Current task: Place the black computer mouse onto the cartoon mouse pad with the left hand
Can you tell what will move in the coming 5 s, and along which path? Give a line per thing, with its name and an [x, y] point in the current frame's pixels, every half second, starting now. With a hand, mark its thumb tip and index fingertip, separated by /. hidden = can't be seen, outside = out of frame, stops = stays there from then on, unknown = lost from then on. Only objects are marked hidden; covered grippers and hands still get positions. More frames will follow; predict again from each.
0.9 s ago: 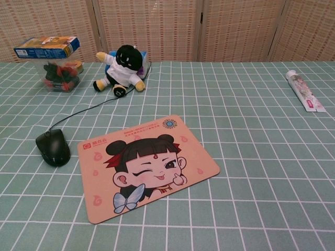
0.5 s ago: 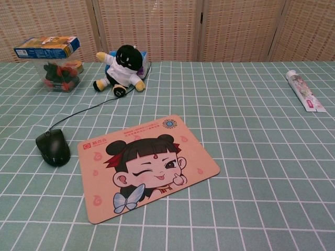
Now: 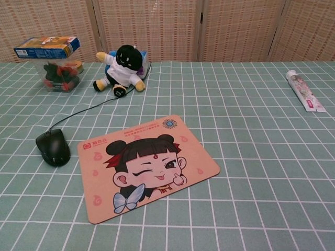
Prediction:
black computer mouse: [53, 148] [53, 148] [53, 148] [53, 148] [53, 148] [53, 148] [53, 148] [62, 145] [83, 141] [117, 146] [130, 150]
left robot hand: outside [0, 144]/[28, 112] [1, 150]/[44, 121] [12, 153]/[60, 126] [26, 153]/[72, 129] [32, 156]/[73, 136] [37, 156]/[69, 139] [48, 153]/[77, 135] [69, 149]/[97, 131] [103, 152]/[132, 135] [116, 156]/[146, 140]

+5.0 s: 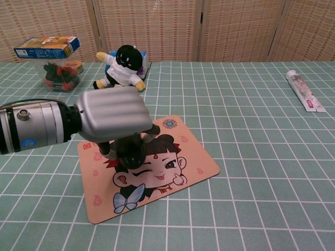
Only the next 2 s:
black computer mouse: [130, 150] [137, 156] stops
left robot hand: [116, 156]/[146, 140] [112, 154]/[156, 134] [88, 143]/[133, 115] outside outside

